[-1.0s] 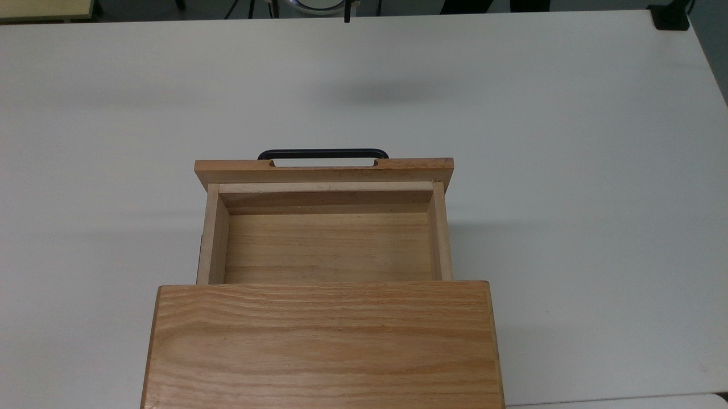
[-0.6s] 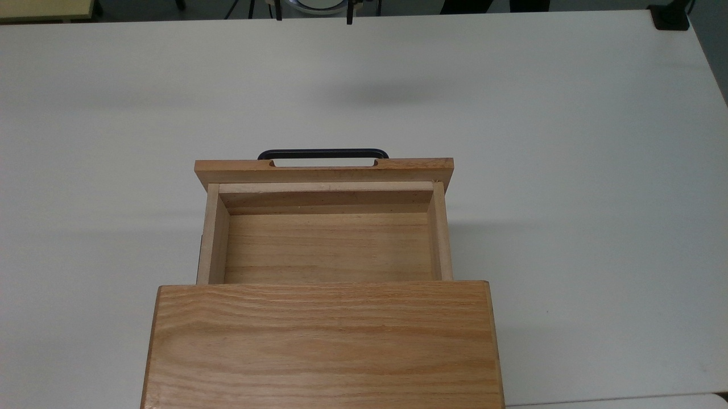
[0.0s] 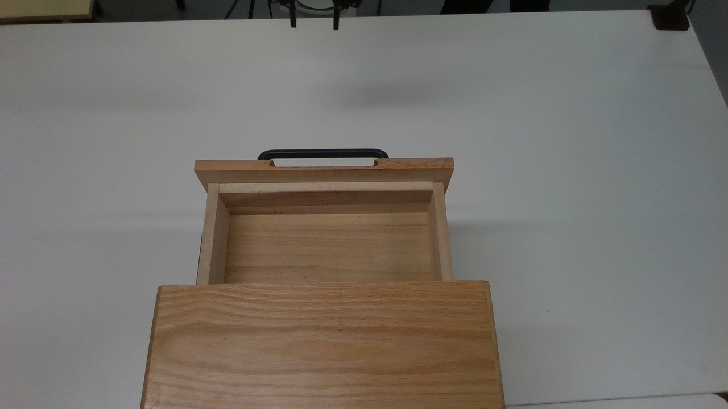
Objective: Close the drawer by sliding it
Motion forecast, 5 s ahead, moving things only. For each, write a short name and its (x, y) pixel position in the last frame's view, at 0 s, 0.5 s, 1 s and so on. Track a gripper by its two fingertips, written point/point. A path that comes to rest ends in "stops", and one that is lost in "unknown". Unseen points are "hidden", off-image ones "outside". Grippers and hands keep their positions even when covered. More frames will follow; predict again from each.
wooden drawer with black handle: (325, 236) (325, 236) (325, 236) (325, 236) (325, 282) (323, 341) (323, 365) stops
gripper: (298, 27)/(337, 28) (321, 37)/(323, 37) (324, 82)/(326, 82) (329, 150)/(329, 150) (329, 192)/(330, 192) (327, 247)/(327, 247) (326, 262)/(327, 262) (322, 240)/(323, 240) (316, 139)/(316, 139) (308, 32)/(311, 32) (284, 18)/(336, 19)

